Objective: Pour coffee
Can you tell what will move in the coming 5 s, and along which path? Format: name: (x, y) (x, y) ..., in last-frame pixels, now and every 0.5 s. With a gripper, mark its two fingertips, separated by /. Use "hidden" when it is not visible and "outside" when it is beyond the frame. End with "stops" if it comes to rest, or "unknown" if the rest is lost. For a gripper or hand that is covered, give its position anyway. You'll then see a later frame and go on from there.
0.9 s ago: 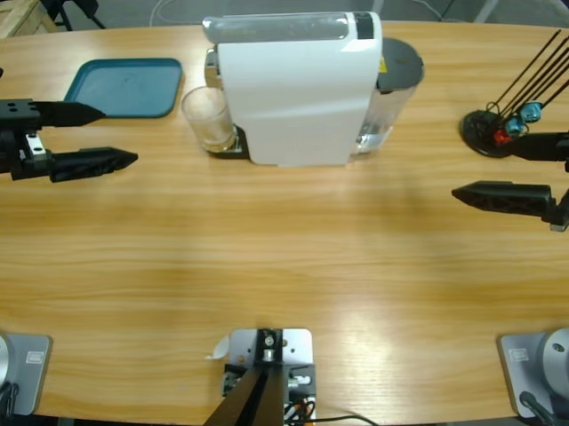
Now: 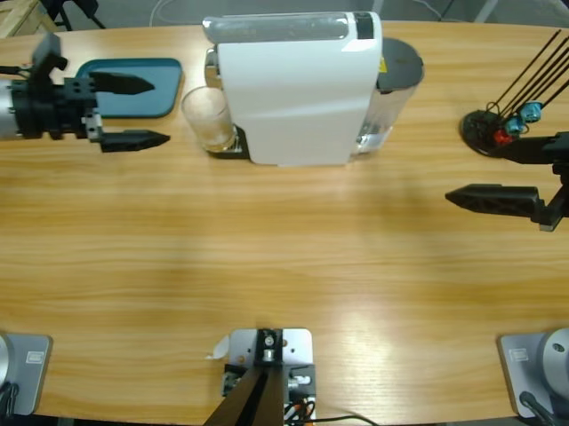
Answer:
clear glass cup: (210, 119) (210, 119) (210, 119) (210, 119) (202, 119) (177, 110) (95, 67) (104, 68) (110, 67) (111, 70) (110, 74)
left gripper: (171, 138)/(156, 87) (199, 121)/(188, 73) (219, 120)/(202, 74) (226, 131)/(206, 83) (216, 127)/(199, 86) (191, 111)/(172, 80) (113, 58)/(76, 42) (120, 58)/(84, 44) (126, 57)/(90, 45) outside outside

